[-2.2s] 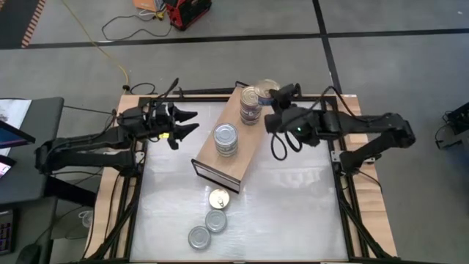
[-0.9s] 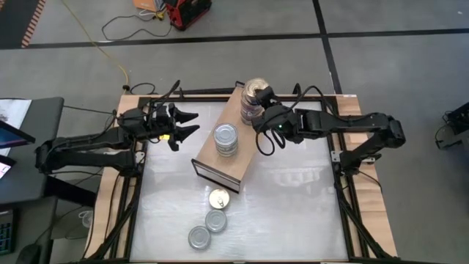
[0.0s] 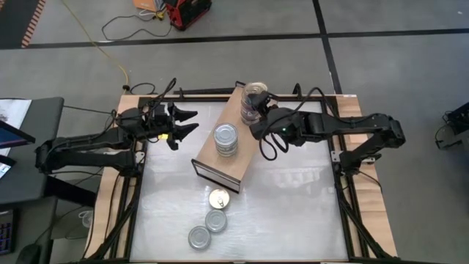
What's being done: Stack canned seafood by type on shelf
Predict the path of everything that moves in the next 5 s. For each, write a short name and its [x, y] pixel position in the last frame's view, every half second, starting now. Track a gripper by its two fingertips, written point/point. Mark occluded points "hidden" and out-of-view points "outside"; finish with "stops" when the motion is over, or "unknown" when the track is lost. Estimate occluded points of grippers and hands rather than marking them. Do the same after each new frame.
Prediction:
silver can: [216, 221] [216, 221] [216, 221] [216, 221] [216, 221] [216, 221] [216, 221] [218, 220] [232, 215] [262, 204] [273, 199]
robot's left gripper: [198, 113]/[199, 124] [198, 113]/[199, 124] [197, 114]/[198, 124] [196, 163]/[188, 176] [191, 194]/[186, 206] [189, 209]/[185, 222] [192, 203]/[189, 217] stops
robot's right gripper: [255, 105]/[248, 95] [249, 108]/[244, 96] [246, 108]/[242, 96] [258, 140]/[262, 121] [266, 175]/[271, 158] [246, 211]/[248, 193] [224, 237]/[225, 218] [215, 234]/[217, 219] [237, 228]/[239, 214] [268, 214]/[271, 201] [275, 204]/[279, 190]

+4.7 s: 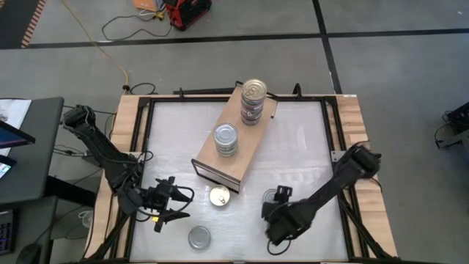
silver can: [273, 199] [273, 199] [273, 199] [273, 199] [274, 190] [270, 186] [268, 186] [273, 187] [276, 189] [265, 164] [240, 141]
robot's left gripper: [192, 203]/[190, 216] [193, 200]/[191, 213] [193, 202]/[190, 216] [191, 211]/[185, 225] [192, 209]/[186, 223] [192, 209]/[187, 223] [193, 204]/[189, 219] [193, 205]/[189, 219] [199, 208]/[195, 222] [199, 197]/[192, 212] [188, 193]/[179, 207]
robot's right gripper: [272, 213]/[275, 199] [277, 201]/[280, 189] [278, 194]/[279, 189] [278, 194]/[279, 191] [283, 185]/[284, 184] [289, 168]/[290, 166] [277, 193]/[279, 178] [272, 195]/[274, 181] [276, 192]/[277, 184] [265, 168]/[266, 160] [238, 144]/[239, 137]

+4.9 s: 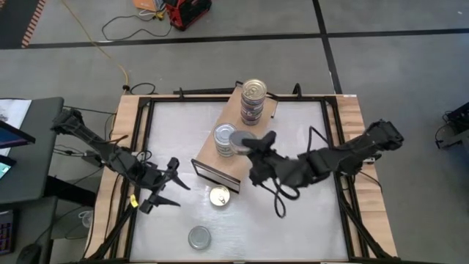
silver can: [243, 142] [228, 134] [226, 133] [226, 135] [226, 134] [225, 131] [225, 130] [225, 130] [225, 130] [225, 130] [230, 130]
robot's left gripper: [189, 191]/[181, 205] [186, 185]/[177, 199] [184, 172]/[177, 186] [187, 159]/[182, 172] [187, 161]/[182, 174] [187, 161]/[182, 174] [187, 162]/[183, 175] [184, 174]/[178, 187] [187, 168]/[182, 180] [186, 172]/[180, 185] [186, 173]/[181, 185]
robot's right gripper: [243, 148]/[244, 140] [230, 137]/[228, 130] [229, 137]/[227, 130] [230, 141]/[228, 129] [228, 141]/[226, 129] [230, 141]/[228, 129] [233, 143]/[231, 130] [234, 179]/[233, 164] [219, 216]/[219, 201] [218, 213]/[219, 201] [230, 211]/[231, 202]

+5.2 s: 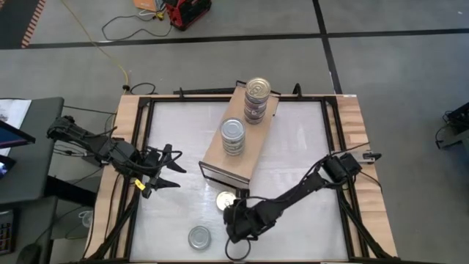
gold-lidded can: [226, 202] [236, 207] [263, 205] [271, 202] [272, 200] [275, 198] [282, 192] [281, 193] hidden hidden hidden
robot's right gripper: [231, 213]/[232, 205] [241, 219]/[241, 211] [274, 215]/[276, 207] [282, 203]/[286, 196] [278, 196]/[281, 192] [281, 192]/[283, 190] [299, 174]/[300, 173] [288, 196]/[292, 188] [279, 199]/[289, 188] [282, 199]/[290, 189] [291, 193]/[296, 184]

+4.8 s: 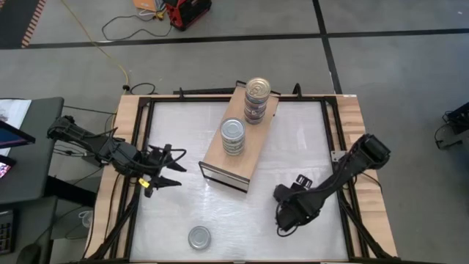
gold-lidded can: hidden [289, 169] [286, 136] [283, 108] [275, 94] [259, 86] stops
robot's left gripper: [186, 172]/[182, 184] [187, 164]/[182, 178] [190, 142]/[188, 155] [199, 147]/[192, 159] [195, 134]/[191, 147] [193, 134]/[189, 146] [187, 134]/[183, 147] [188, 135]/[183, 148] [188, 136]/[183, 148] [188, 136]/[183, 148] [186, 139]/[181, 152]
robot's right gripper: [287, 198]/[292, 189] [292, 173]/[297, 164] [284, 139]/[290, 130] [287, 114]/[294, 104] [279, 98]/[285, 87] [265, 88]/[266, 78] [263, 88]/[264, 77] [263, 90]/[262, 76] [265, 90]/[264, 75] [266, 92]/[265, 77] [266, 99]/[267, 84]

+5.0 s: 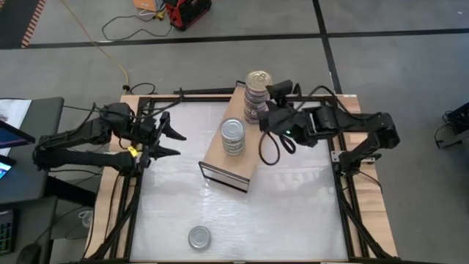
silver can: [199, 238] [199, 238] [199, 238] [199, 238] [199, 238] [199, 234] [196, 220] [192, 210] [187, 201] stops
robot's left gripper: [186, 139]/[181, 152] [182, 167]/[176, 179] [178, 203]/[169, 214] [194, 214]/[193, 225] [196, 219]/[199, 230] [198, 223]/[199, 234] [185, 201]/[189, 211] [179, 185]/[183, 195] [178, 207]/[177, 216] [180, 206]/[179, 210] [180, 210]/[180, 210]
robot's right gripper: [266, 99]/[267, 84] [271, 134]/[280, 119] [269, 159]/[277, 145] [264, 162]/[272, 149] [267, 170]/[275, 155] [267, 172]/[275, 157] [267, 172]/[275, 158] [267, 172]/[274, 158] stops

